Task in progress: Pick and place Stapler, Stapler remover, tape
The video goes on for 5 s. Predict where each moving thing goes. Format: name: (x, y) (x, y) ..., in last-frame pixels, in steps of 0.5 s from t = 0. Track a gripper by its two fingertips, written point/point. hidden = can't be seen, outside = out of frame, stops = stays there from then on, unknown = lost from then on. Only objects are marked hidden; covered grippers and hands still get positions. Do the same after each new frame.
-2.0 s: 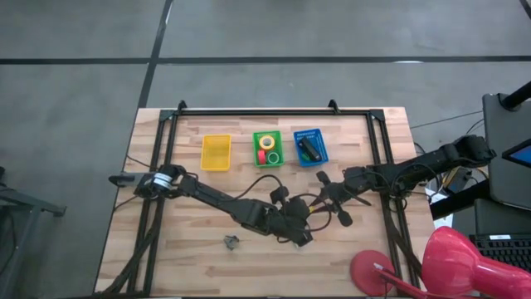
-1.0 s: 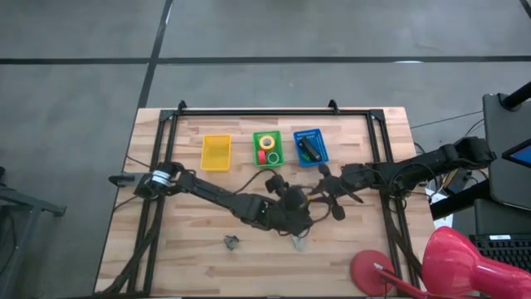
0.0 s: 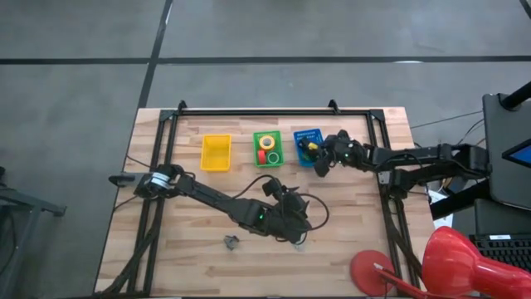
small yellow stapler: (311, 145) (306, 149) (300, 152) stops
silver staple remover: (299, 243) (299, 243) (299, 243) (299, 243) (299, 243) (299, 243) (299, 243) (299, 243) (299, 237) (286, 218) (259, 191)
robot's left gripper: (297, 186)/(307, 199) (297, 186)/(307, 199) (296, 186)/(306, 199) (293, 191)/(302, 203) (293, 221)/(292, 236) (294, 233)/(291, 245) (296, 236)/(293, 245) (295, 238)/(294, 243) (295, 238)/(295, 238) (288, 223)/(288, 224) (250, 187)/(250, 188)
robot's right gripper: (313, 150)/(315, 147) (308, 152)/(311, 149) (302, 156)/(306, 151) (304, 165)/(308, 157) (308, 176)/(310, 167) stops

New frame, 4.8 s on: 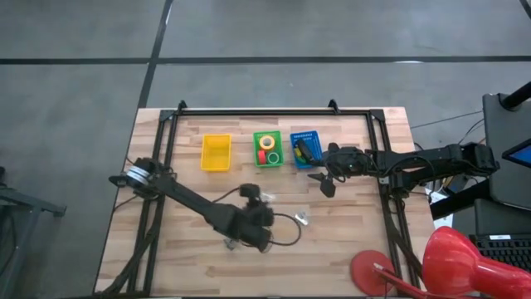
silver staple remover: (266, 197) (248, 183) (229, 169) (211, 155) (214, 157) stops
robot's left gripper: (268, 202)/(268, 202) (230, 173)/(230, 174) (212, 161)/(213, 161) (215, 156)/(215, 156) (216, 156)/(217, 157) (226, 167)/(227, 168) (237, 207)/(239, 214) (235, 228)/(236, 233) stops

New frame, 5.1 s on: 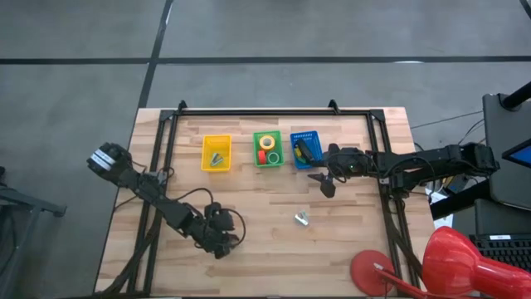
dark metal staple remover: (231, 242) (231, 239) (231, 236) (233, 219) (231, 185) (220, 161) (213, 155) (215, 158) stops
robot's left gripper: (234, 231)/(235, 237) (236, 236)/(237, 240) (237, 235)/(237, 236) (242, 214)/(242, 214) (230, 176)/(230, 176) (220, 150)/(220, 150) (216, 147)/(218, 148) (237, 151)/(240, 152) (270, 163)/(271, 164) (280, 176)/(281, 177) (280, 176)/(281, 177)
robot's right gripper: (308, 176)/(310, 167) (308, 176)/(310, 167) (308, 176)/(310, 167) (308, 176)/(310, 167) (308, 176)/(311, 167) (308, 176)/(311, 167) (308, 176)/(310, 167) (309, 188)/(310, 179) (313, 203)/(315, 195) (306, 209)/(308, 202) (303, 217)/(304, 211)

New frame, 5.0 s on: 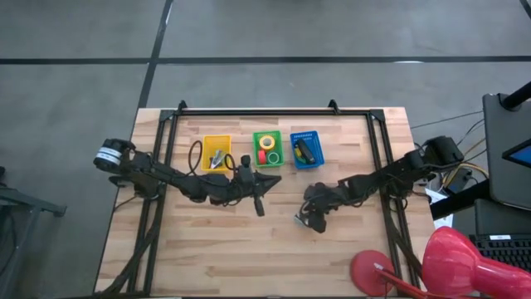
silver staple remover: (301, 218) (301, 218) (302, 218) (301, 211) (304, 188) (300, 191) (297, 189) (295, 189) (294, 189) (293, 188) (265, 157)
robot's left gripper: (280, 176)/(281, 177) (281, 177)/(281, 177) (280, 177)/(280, 178) (279, 176)/(281, 181) (281, 183)/(283, 190) (287, 187)/(288, 195) (288, 189)/(289, 196) (288, 189)/(289, 196) (288, 193)/(289, 193) (287, 192)/(287, 192) (263, 162)/(263, 162)
robot's right gripper: (303, 217)/(304, 211) (305, 215)/(306, 212) (305, 212)/(305, 212) (301, 209)/(301, 209) (306, 184)/(306, 184) (303, 187)/(303, 187) (300, 185)/(300, 185) (297, 185)/(297, 185) (297, 185)/(297, 185) (299, 191)/(299, 188) (301, 195)/(301, 185)

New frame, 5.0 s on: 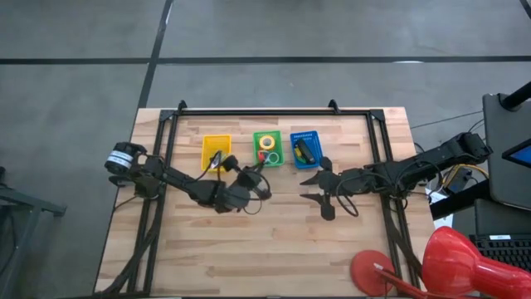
silver staple remover: (265, 157) (239, 147) (220, 148) stops
robot's left gripper: (263, 162)/(263, 162) (240, 152)/(240, 152) (221, 151)/(221, 152) (221, 152)/(221, 152) (221, 149)/(227, 151) (259, 157)/(260, 158) (285, 181)/(285, 181) (284, 195)/(284, 195) (257, 182)/(257, 183) (231, 170)/(231, 171) (218, 168)/(218, 169)
robot's right gripper: (301, 195)/(301, 185) (301, 196)/(301, 186) (301, 195)/(301, 187) (301, 195)/(301, 186) (301, 195)/(301, 187) (301, 193)/(301, 187) (301, 188)/(301, 188) (308, 182)/(308, 182) (321, 180)/(321, 180) (327, 176)/(327, 176) (336, 176)/(336, 176)

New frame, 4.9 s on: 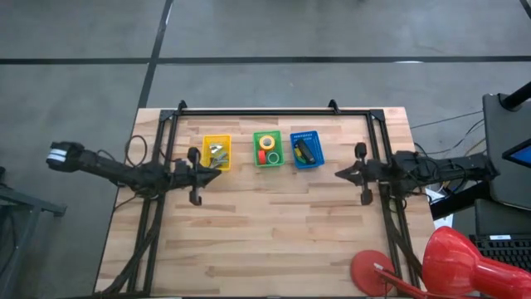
robot's left gripper: (221, 169)/(221, 170) (213, 171)/(213, 172) (214, 173)/(214, 174) (216, 175)/(216, 176) (219, 181)/(219, 182) (215, 181)/(215, 181) (209, 176)/(209, 177) stops

